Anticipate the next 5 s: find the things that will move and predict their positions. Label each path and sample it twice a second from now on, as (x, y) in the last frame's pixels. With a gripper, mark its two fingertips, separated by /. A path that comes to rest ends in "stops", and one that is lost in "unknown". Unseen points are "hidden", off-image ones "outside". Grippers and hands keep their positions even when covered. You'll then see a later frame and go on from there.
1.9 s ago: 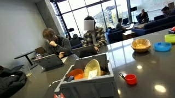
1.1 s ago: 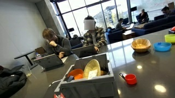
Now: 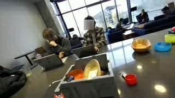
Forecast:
robot gripper: outside outside outside outside outside outside outside (169, 23)/(174, 22) (168, 25)/(174, 24) (167, 28)/(174, 27) (167, 32)/(174, 31)

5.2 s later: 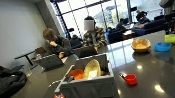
robot gripper: (167, 34)/(174, 33) (167, 35)/(174, 34) (166, 36)/(174, 35) (166, 37)/(174, 36) (166, 39)/(172, 37) (164, 40)/(170, 37) (164, 41)/(169, 38) (165, 42)/(168, 40) (166, 41)/(167, 40) (167, 39)/(168, 38) (168, 36)/(169, 35)

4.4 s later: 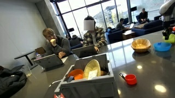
lime green bowl: (170, 38) (171, 37) (172, 35) (173, 33) (173, 30) hidden hidden hidden hidden hidden hidden
robot gripper: (166, 40)/(167, 39) (168, 37)/(169, 36) (169, 34)/(170, 33) (170, 31)/(171, 30) (173, 27)/(174, 27) outside outside outside outside outside outside

